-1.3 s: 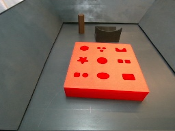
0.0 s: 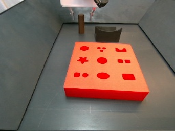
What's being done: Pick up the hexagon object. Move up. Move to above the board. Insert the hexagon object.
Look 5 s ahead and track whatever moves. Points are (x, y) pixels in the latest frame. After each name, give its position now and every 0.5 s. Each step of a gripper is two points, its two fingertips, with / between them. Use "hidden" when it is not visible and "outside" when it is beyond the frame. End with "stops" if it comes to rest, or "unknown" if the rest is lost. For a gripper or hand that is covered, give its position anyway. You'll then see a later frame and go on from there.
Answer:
brown hexagonal peg: (81, 24) (82, 23) (83, 21) (83, 19) (81, 9) (80, 3) hidden hidden hidden hidden (82, 11)
gripper: (90, 21)/(75, 21) (87, 20)/(80, 21) (86, 21)/(80, 21) (87, 16)/(80, 16) (86, 5)/(78, 5) outside outside outside outside outside outside

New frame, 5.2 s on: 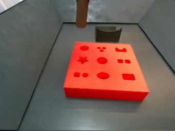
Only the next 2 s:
brown hexagonal peg: (82, 11) (83, 24) (85, 28) (85, 34) (85, 38)
gripper: (91, 2)/(78, 1) (90, 22)/(79, 19) (92, 26)/(82, 23) (93, 32)/(83, 29) (92, 35)/(83, 32)

